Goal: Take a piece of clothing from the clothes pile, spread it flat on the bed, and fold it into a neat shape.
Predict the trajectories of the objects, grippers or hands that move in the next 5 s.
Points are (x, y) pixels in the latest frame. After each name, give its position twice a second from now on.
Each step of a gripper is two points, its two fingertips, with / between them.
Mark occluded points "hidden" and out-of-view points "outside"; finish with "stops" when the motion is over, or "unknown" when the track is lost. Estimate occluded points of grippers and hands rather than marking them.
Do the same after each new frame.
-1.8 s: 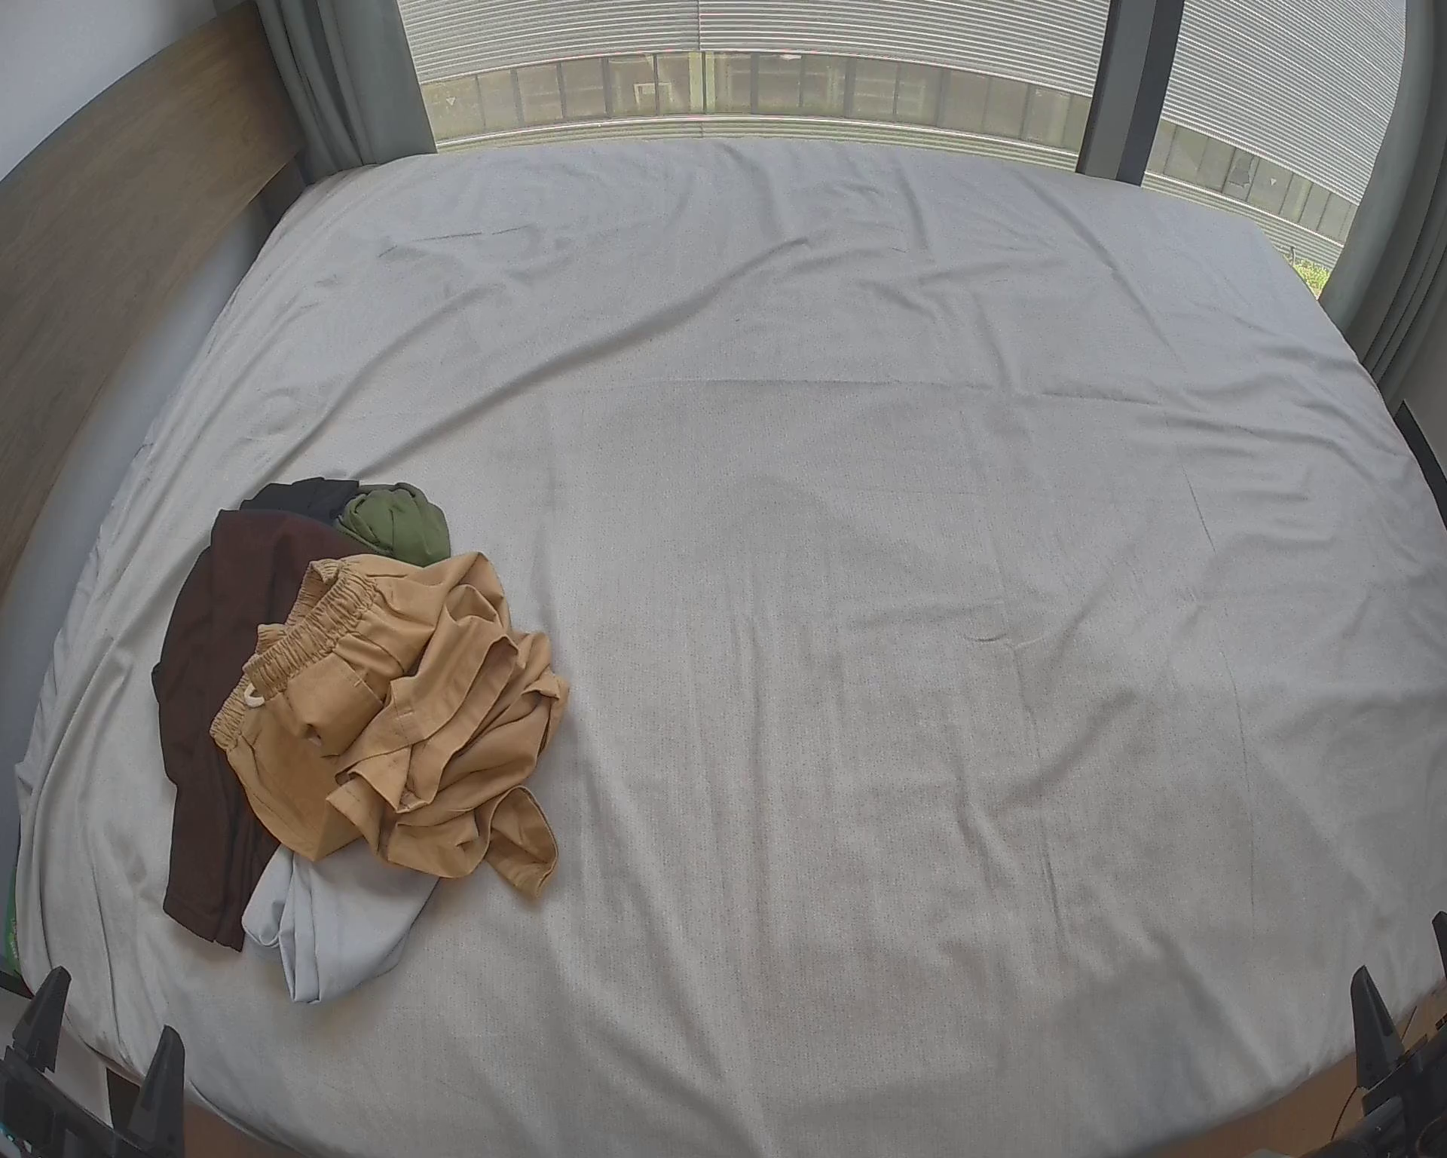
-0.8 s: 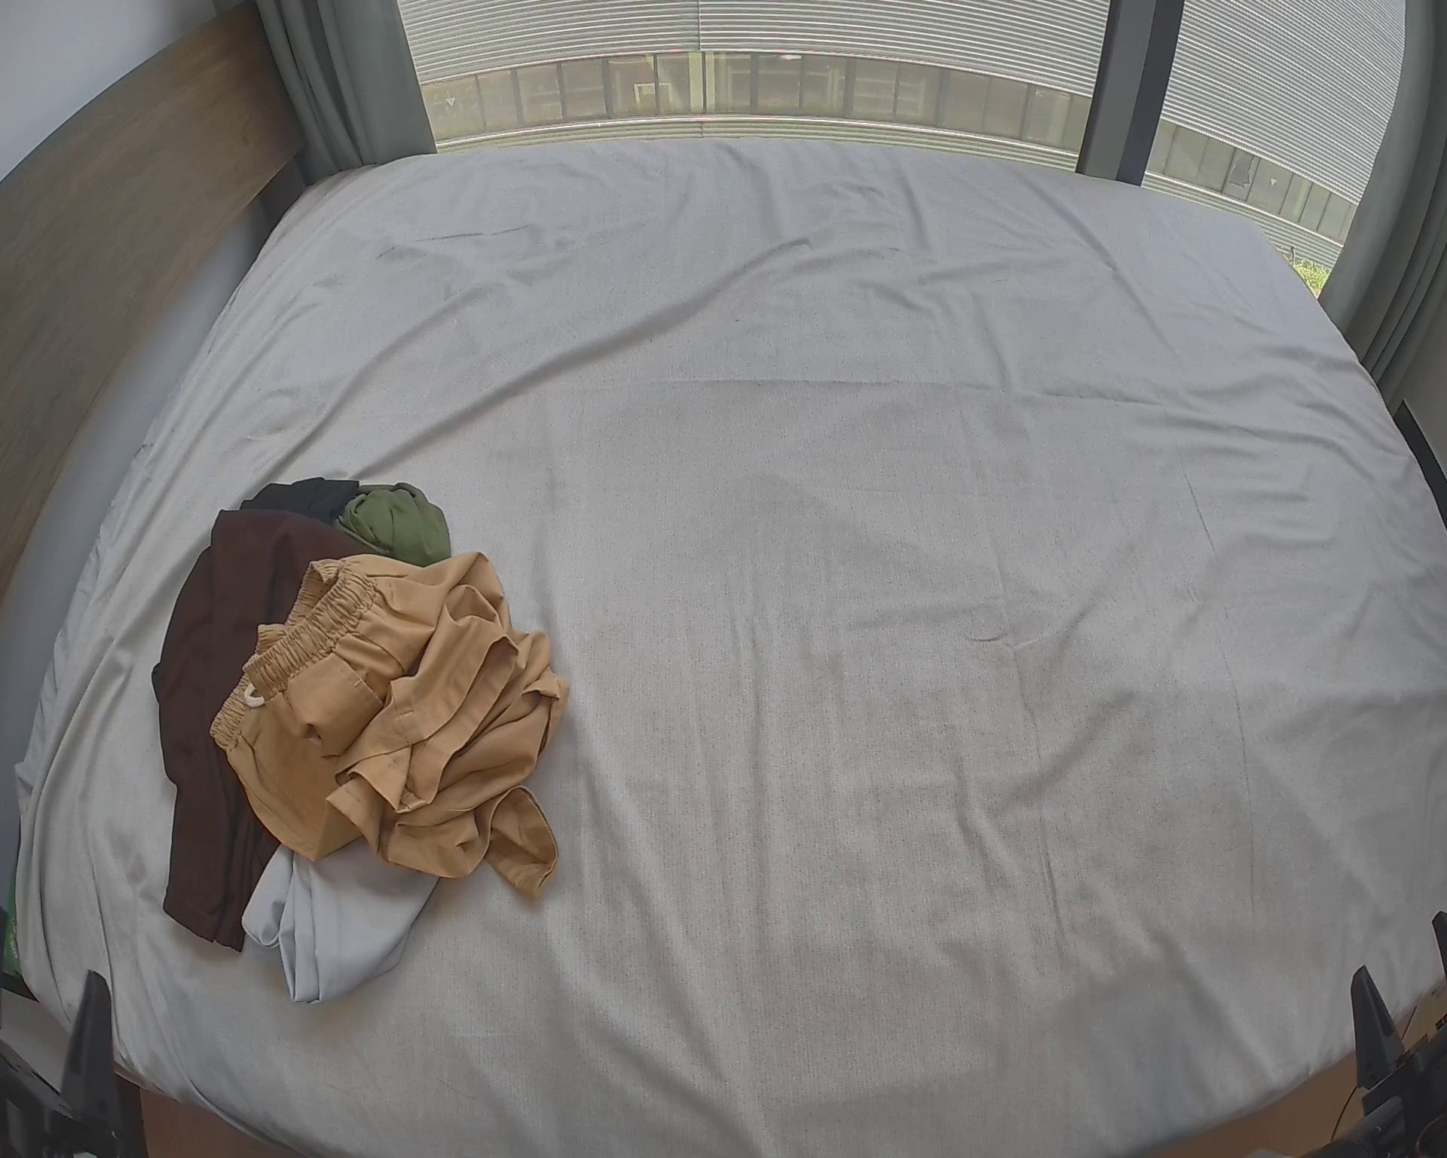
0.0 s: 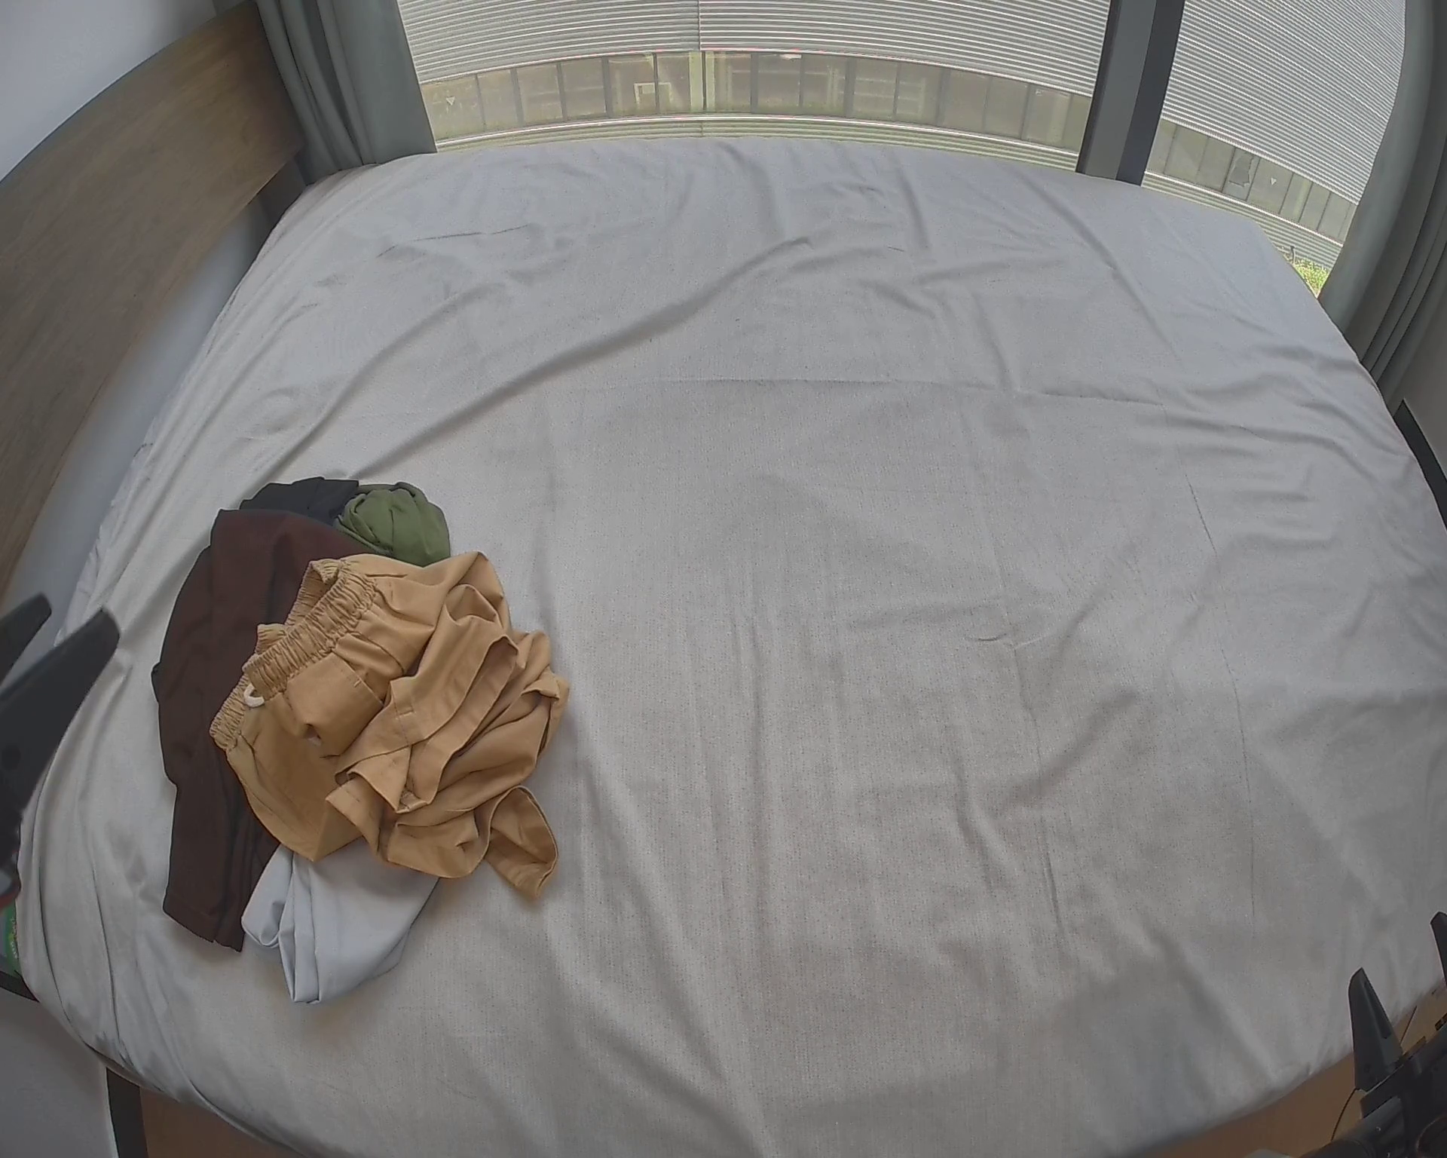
robot's left gripper: (42, 599)/(102, 619) (157, 528)/(246, 515) (215, 568)/(293, 548) (226, 570)/(297, 537) (253, 603)/(322, 574) (260, 616)/(326, 589) (287, 587)/(348, 565) (308, 608)/(365, 589) (310, 607)/(369, 599) (319, 615)/(378, 608) (340, 643)/(392, 642)

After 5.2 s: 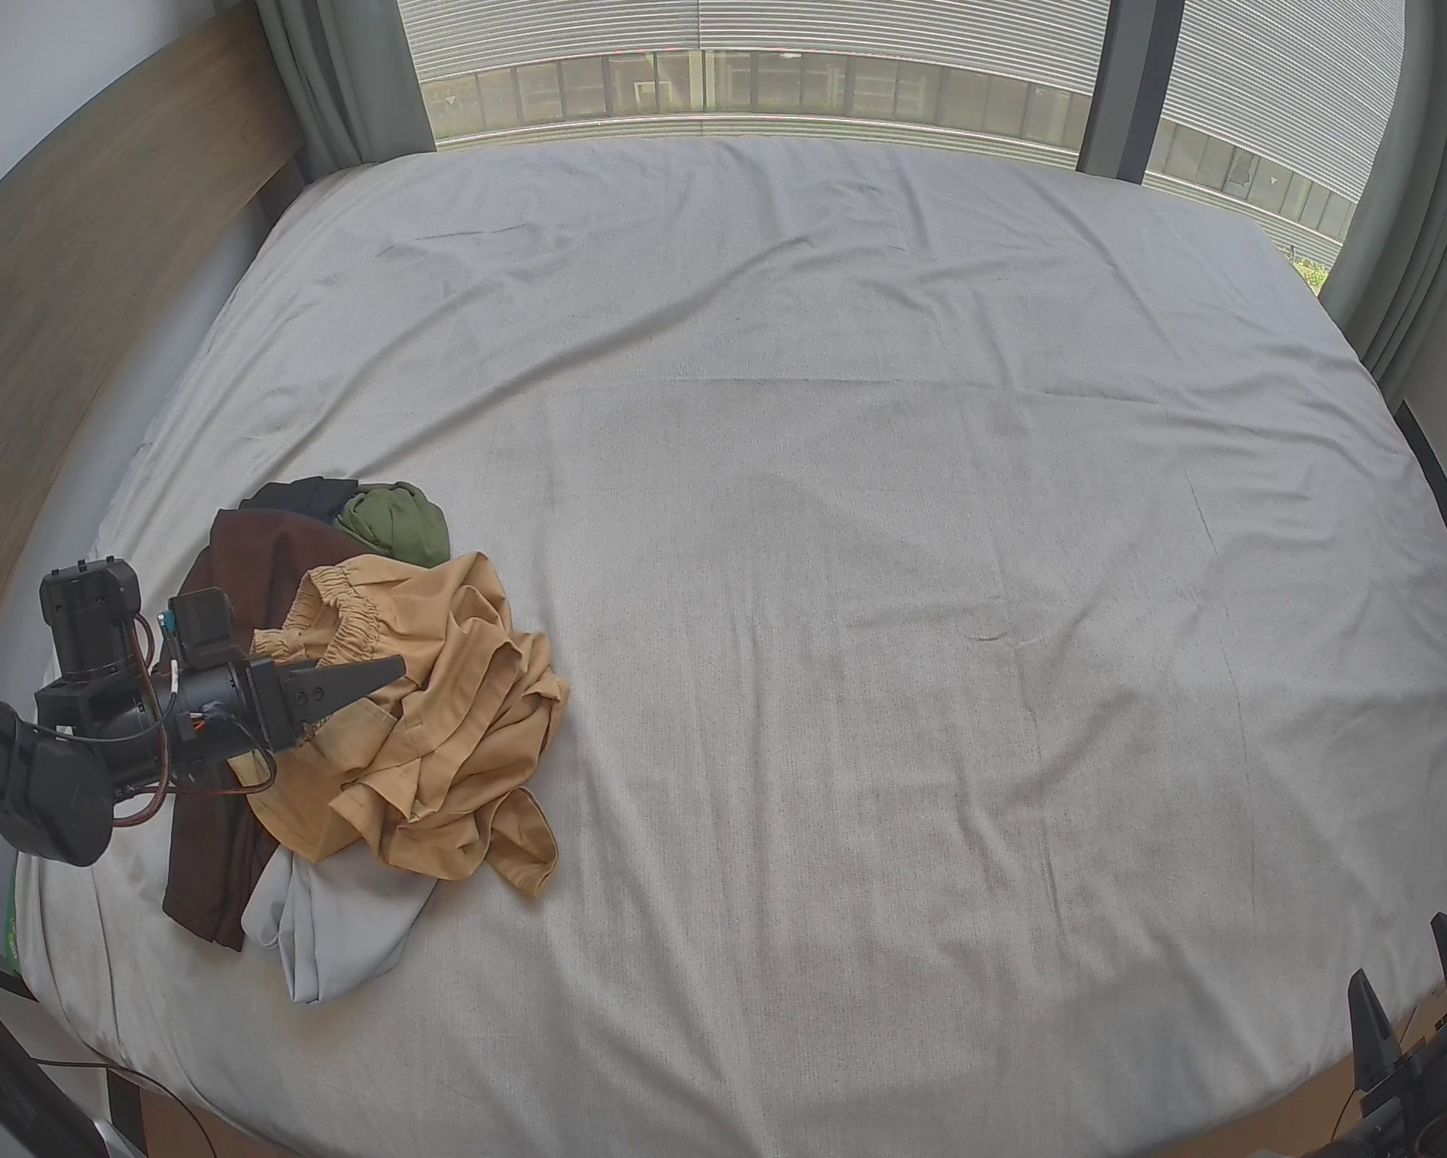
tan drawstring shorts: (398, 715) (399, 716) (401, 717) (402, 719) (405, 716) (417, 715) (442, 717) (538, 689) (679, 620) (733, 561) (738, 515)
robot's left gripper: (346, 661)/(395, 663) (359, 672)/(409, 676) (381, 678)/(394, 679) (385, 671)/(388, 671) (343, 572)/(346, 571) (391, 547)/(393, 548) (460, 558)/(464, 561) (613, 484)/(617, 486) (730, 318)/(735, 316) (717, 206)/(722, 202) (716, 114)/(721, 108)

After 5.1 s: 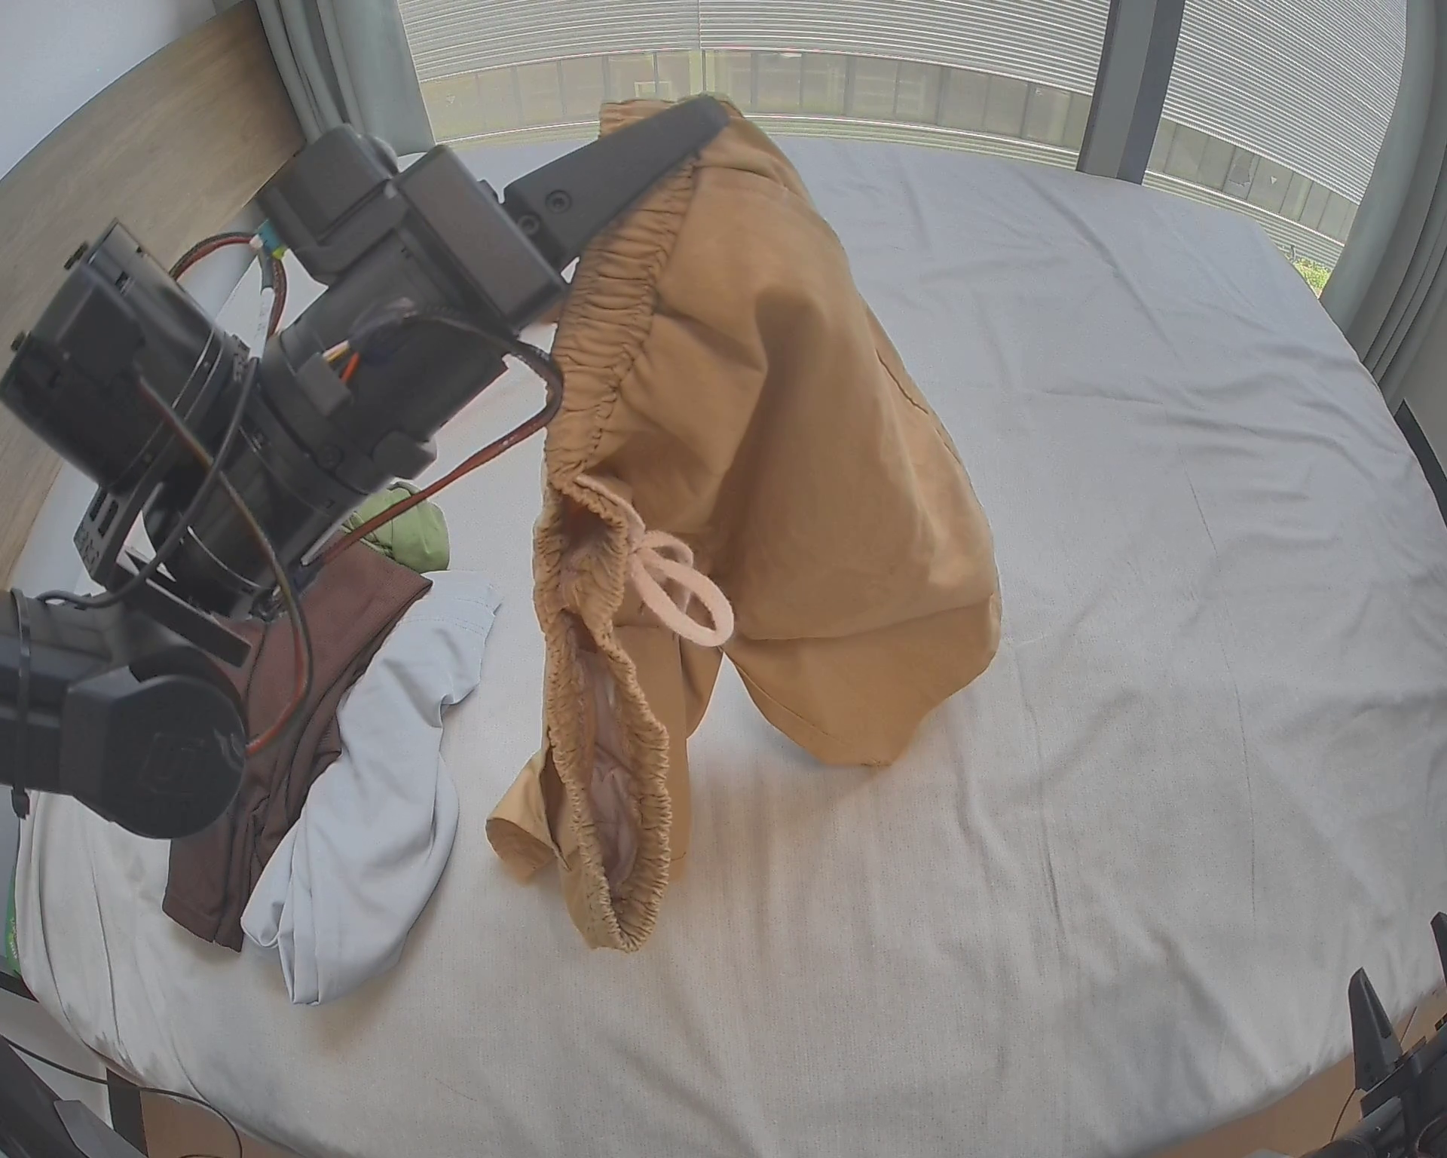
tan drawstring shorts: (737, 507) (729, 507) (721, 508) (712, 509) (712, 515) (709, 515) (703, 511) (696, 513) (691, 517) (690, 520) (686, 549)
robot's left gripper: (706, 107)/(710, 101) (676, 133)/(680, 128) (679, 148)/(683, 143) (684, 128)/(688, 123) (690, 160)/(694, 156) (682, 158)/(685, 154) (646, 159)/(649, 154) (625, 168)/(628, 164) (618, 177)/(621, 173) (619, 182)/(622, 178) (616, 249)/(619, 246)
robot's right gripper: (1366, 965)/(1440, 912) (1366, 964)/(1440, 912) (1366, 964)/(1440, 912) (1367, 963)/(1440, 913) (1367, 963)/(1441, 912) outside outside (1276, 509)/(1314, 510) (1127, 536)/(1191, 543) (1046, 581)/(1115, 597) (983, 592)/(1053, 605)

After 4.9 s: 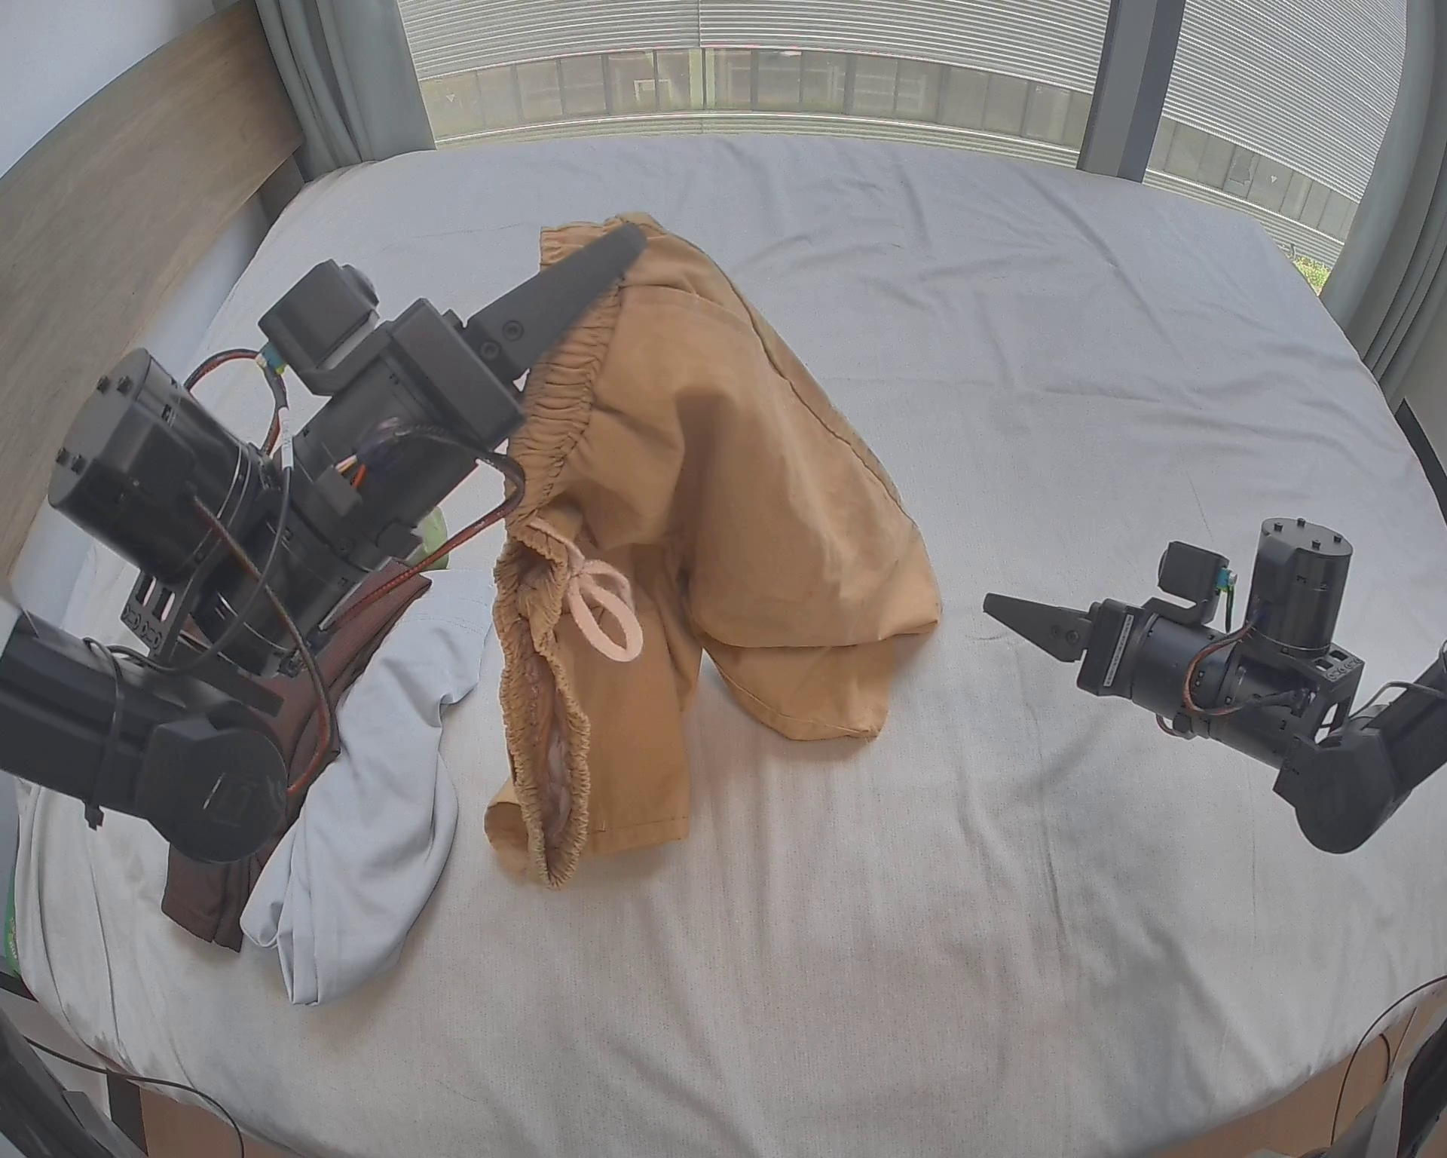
tan drawstring shorts: (690, 545) (669, 563) (672, 568) (672, 566) (675, 567) (691, 575) (705, 595) (709, 643) (694, 656) (705, 651) (712, 654)
robot's left gripper: (628, 235)/(631, 232) (586, 273)/(589, 270) (594, 287)/(598, 284) (590, 279)/(594, 277) (591, 288)/(595, 285) (602, 315)/(605, 313) (597, 381)/(601, 379) (563, 477)/(567, 475) (557, 474)/(561, 473) (562, 468)/(565, 467) (569, 471)/(573, 470)
robot's right gripper: (993, 593)/(1062, 606) (954, 601)/(1025, 614) (918, 630)/(989, 643) (895, 601)/(964, 623) (909, 593)/(912, 594) (960, 546)/(963, 548) (1021, 477)/(1023, 479) (1015, 562)/(1019, 563) (973, 690)/(976, 691) (948, 653)/(994, 669) (1003, 571)/(1043, 616)

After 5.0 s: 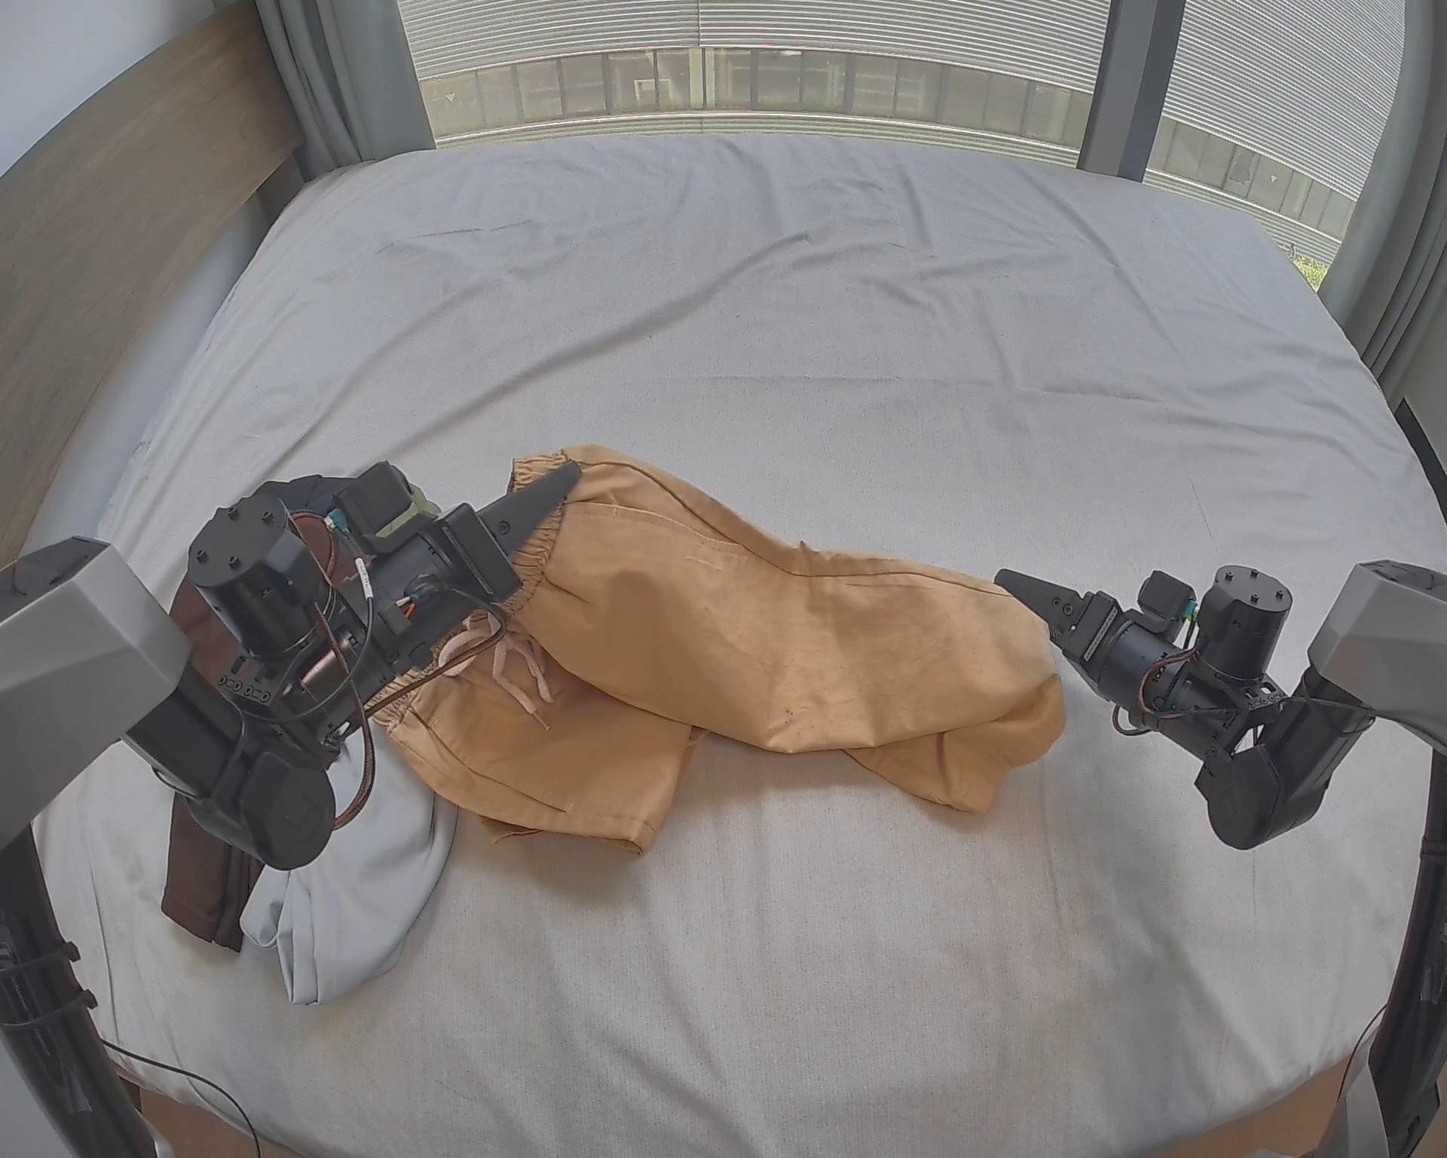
tan drawstring shorts: (712, 654) (712, 654) (716, 652) (717, 651) (717, 651) (712, 649) (719, 622) (730, 579) (731, 561) stops
robot's left gripper: (569, 471)/(573, 470) (569, 469)/(572, 468) (567, 469)/(570, 468) (569, 470)/(572, 469) (569, 473)/(573, 472) (570, 472)/(573, 471) (577, 411)/(580, 409) (567, 324)/(571, 322) (528, 280)/(531, 278) (498, 310)/(501, 307) (450, 320)/(452, 318)
robot's right gripper: (1003, 571)/(1043, 616) (989, 578)/(1027, 624) (1015, 534)/(1040, 588) (1010, 533)/(1031, 581) (979, 531)/(1000, 579) (997, 549)/(999, 551) (1016, 510)/(1017, 513) (1070, 429)/(1071, 432) (1066, 434)/(1067, 436) (1105, 391)/(1106, 393) (1173, 317)/(1173, 319)

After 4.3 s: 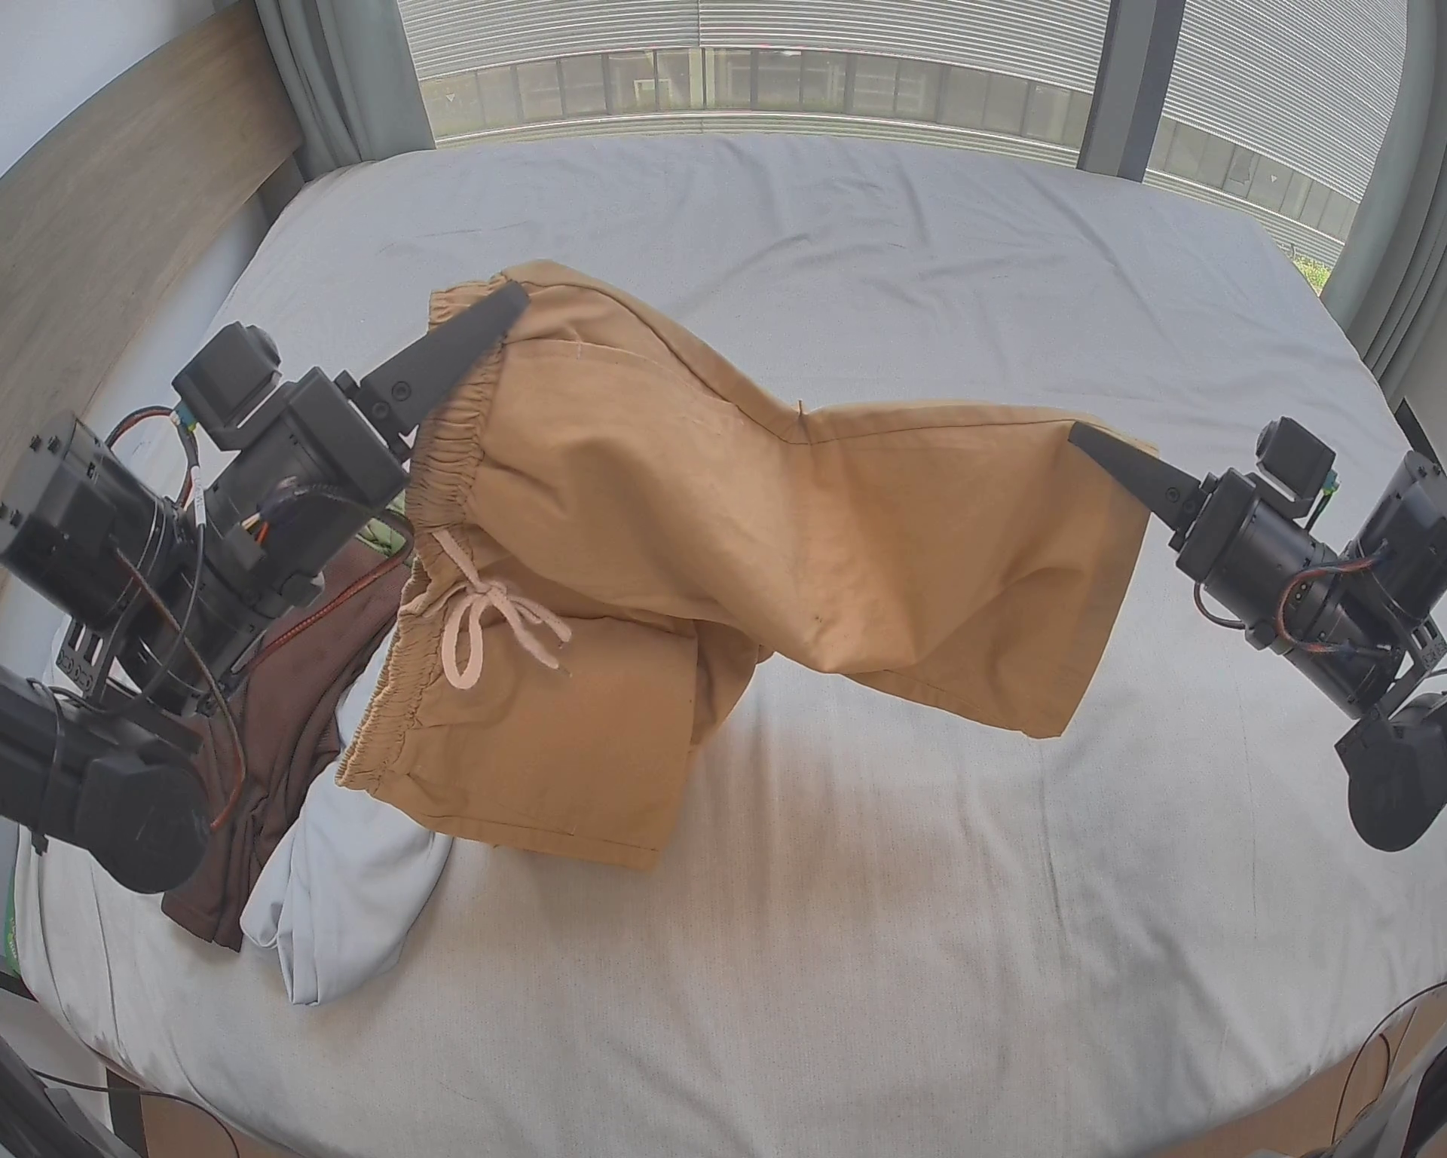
tan drawstring shorts: (732, 561) (737, 558) (741, 556) (742, 559) (736, 564) (733, 565) (727, 564) (717, 557) (710, 547) (696, 564) (685, 578)
robot's left gripper: (512, 294)/(514, 291) (477, 311)/(479, 309) (417, 352)/(419, 350) (396, 385)/(398, 382) (383, 405)/(385, 402) (394, 422)/(396, 420) (420, 416)/(422, 414) (451, 345)/(454, 342) (485, 317)/(488, 315) (507, 331)/(510, 329) (498, 375)/(550, 337)
robot's right gripper: (1081, 420)/(1083, 422) (1149, 340)/(1150, 342) (1178, 335)/(1178, 337) (1167, 371)/(1169, 373) (1147, 397)/(1149, 398) (1154, 402)/(1155, 404) (1147, 417)/(1149, 418) (1123, 412)/(1125, 413) (1096, 378)/(1097, 380) (1061, 393)/(1064, 394) (1020, 410)/(1063, 431)

